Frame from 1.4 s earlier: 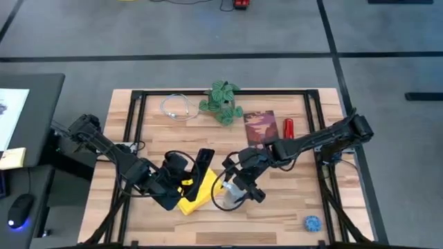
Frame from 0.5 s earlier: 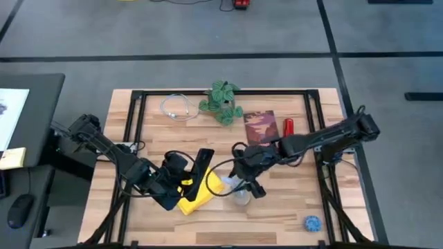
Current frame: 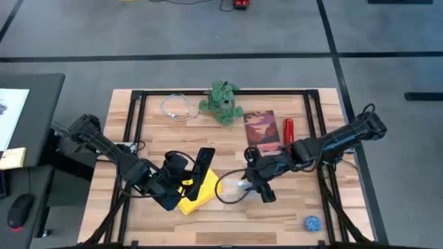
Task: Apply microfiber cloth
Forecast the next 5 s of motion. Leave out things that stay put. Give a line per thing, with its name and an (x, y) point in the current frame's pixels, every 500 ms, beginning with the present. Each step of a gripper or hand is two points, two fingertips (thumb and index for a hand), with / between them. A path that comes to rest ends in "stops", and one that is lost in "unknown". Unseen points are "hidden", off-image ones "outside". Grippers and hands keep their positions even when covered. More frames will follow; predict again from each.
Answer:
black smartphone: (199, 174) (199, 177) (198, 180) (197, 183) (195, 186) (193, 187) (191, 189) (185, 189) (177, 187) (168, 186) (166, 185)
clear spray bottle: (251, 187) (259, 175) (268, 163) (273, 155) stops
left gripper: (200, 180)/(197, 176) (200, 182)/(196, 179) (199, 184)/(195, 181) (198, 186)/(194, 183) (196, 188)/(192, 185) (195, 190)/(190, 185) (193, 191)/(190, 187) (187, 191)/(183, 187) (178, 190)/(175, 187) (170, 190)/(166, 186) (168, 188)/(165, 185)
right gripper: (247, 189)/(242, 178) (256, 173)/(253, 163) (265, 158)/(263, 148) (270, 147)/(269, 137) (269, 144)/(270, 132) (255, 160)/(254, 147) (232, 184)/(233, 172) (220, 188)/(220, 178) (211, 186)/(208, 176) (201, 183)/(197, 174) (202, 194)/(195, 183)

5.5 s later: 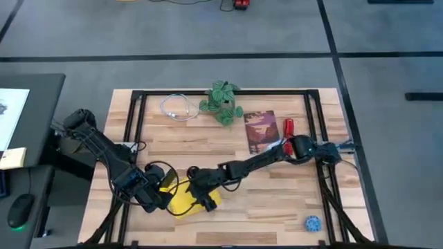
black smartphone: (165, 185) (165, 186) (169, 184) (177, 176) (187, 171) (195, 169) (199, 164) (197, 160) (199, 155) (199, 156) (198, 160)
yellow microfiber cloth: (193, 196) (195, 195) (200, 193) (209, 178) (205, 161) (195, 171) (197, 172) (197, 147) (193, 158) (197, 134) (199, 133)
left gripper: (167, 188)/(163, 185) (167, 188)/(164, 185) (170, 187)/(166, 184) (177, 183)/(174, 180) (187, 180)/(185, 176) (193, 177)/(193, 173) (197, 172)/(196, 168) (197, 170)/(196, 166) (199, 165)/(198, 161) (199, 167)/(198, 163) (199, 171)/(198, 167)
right gripper: (193, 204)/(186, 192) (192, 205)/(186, 195) (197, 197)/(194, 192) (203, 174)/(202, 169) (200, 157)/(202, 152) (192, 171)/(192, 167) (197, 172)/(198, 167) (200, 147)/(201, 142) (195, 163)/(196, 158) (199, 133)/(201, 129) (200, 127)/(202, 123)

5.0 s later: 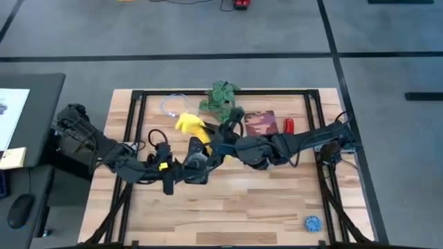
black smartphone: (198, 160) (199, 154) (200, 151) (201, 147) (201, 145) (199, 142) (201, 143) (203, 145) (203, 148) (202, 151) (202, 153)
yellow microfiber cloth: (199, 133) (215, 152) (200, 149) (204, 150) (204, 156) (201, 174) (201, 172) (200, 168) (202, 171) (214, 170) (211, 161)
left gripper: (199, 172)/(198, 167) (199, 165)/(199, 163) (200, 163)/(199, 159) (200, 158)/(199, 154) (200, 157)/(199, 153) (199, 154)/(199, 151) (202, 155)/(201, 151) (202, 155)/(201, 152) (202, 158)/(201, 155) (202, 162)/(201, 158) (201, 164)/(200, 161)
right gripper: (200, 127)/(202, 122) (214, 145)/(215, 140) (201, 151)/(203, 147) (206, 152)/(208, 148) (204, 161)/(206, 157) (199, 171)/(200, 167) (204, 172)/(204, 167) (202, 167)/(201, 162) (202, 168)/(201, 164) (211, 166)/(210, 162) (208, 158)/(207, 154)

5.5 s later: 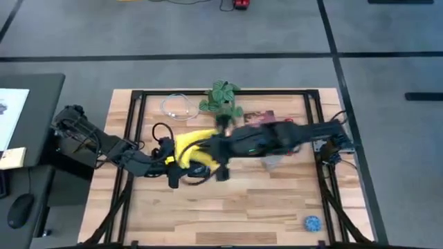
black smartphone: (201, 155) (202, 155) (201, 155) (194, 157) (188, 160) (186, 165) (186, 169) (188, 171) (191, 172) (202, 172) (216, 172)
yellow microfiber cloth: (196, 148) (201, 154) (197, 157) (208, 177) (219, 196) stops
left gripper: (201, 165)/(200, 162) (202, 165)/(201, 162) (200, 165)/(199, 162) (192, 168)/(191, 164) (185, 170)/(183, 167) (183, 175)/(181, 172) (183, 179)/(180, 176) (186, 180)/(184, 176) (189, 181)/(188, 176) (191, 174)/(191, 170) (193, 166)/(194, 161)
right gripper: (195, 148)/(195, 143) (200, 158)/(199, 154) (195, 160)/(194, 156) (203, 176)/(202, 172) (211, 192)/(210, 187) (211, 196)/(210, 192) (208, 198)/(208, 181) (204, 185)/(204, 172) (199, 172)/(201, 164) (204, 170)/(204, 164) (210, 170)/(210, 166)

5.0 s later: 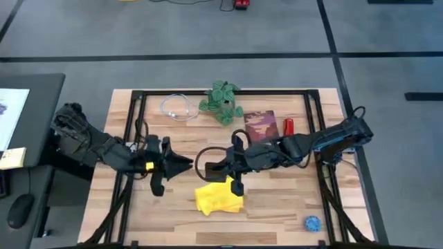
black smartphone: (216, 172) (219, 171) (222, 169) (224, 171) (227, 174) (225, 174) (221, 173) (216, 175) (212, 181) stops
left gripper: (193, 166)/(194, 161) (206, 163)/(206, 159) (218, 161)/(219, 156) (213, 165)/(214, 160) (197, 173)/(197, 169) (184, 172)/(182, 166) (183, 178)/(181, 171) (189, 187)/(189, 182) (198, 182)/(199, 174) (208, 178)/(210, 167) (216, 174)/(216, 169)
right gripper: (210, 170)/(210, 166) (213, 169)/(213, 165) (216, 167)/(216, 163) (219, 169)/(218, 165) (222, 172)/(221, 168) (220, 172)/(219, 168) (216, 170)/(215, 166) (213, 170)/(211, 166) (217, 174)/(215, 170) stops

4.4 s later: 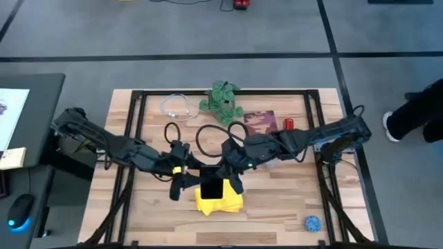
black smartphone: (212, 182) (213, 182) (214, 182) (211, 179) (195, 175) (179, 179) (181, 180) (188, 181) (191, 180) (191, 178) (194, 170)
yellow microfiber cloth: (219, 196) (219, 196) (219, 196) (219, 196) (219, 196) (219, 198) (215, 195) (205, 180) (196, 183) (194, 183) (197, 186)
left gripper: (207, 179)/(209, 167) (214, 175)/(215, 169) (216, 173)/(216, 169) (214, 171)/(214, 167) (199, 167)/(197, 163) (181, 170)/(180, 167) (182, 171)/(181, 168) (188, 170)/(187, 166) (190, 169)/(190, 165) (191, 167)/(191, 163) (192, 161)/(191, 157)
right gripper: (217, 175)/(215, 171) (218, 176)/(216, 171) (220, 178)/(217, 170) (223, 186)/(220, 169) (224, 203)/(221, 186) (210, 204)/(207, 189) (211, 196)/(210, 191) (208, 181)/(209, 176) (196, 186)/(198, 180) (187, 189)/(188, 184) (189, 192)/(189, 187)
human hand: outside outside outside outside outside outside (398, 81)/(390, 83) (405, 114)/(401, 115) (396, 99)/(392, 101) (393, 90)/(388, 92) (393, 100)/(389, 102)

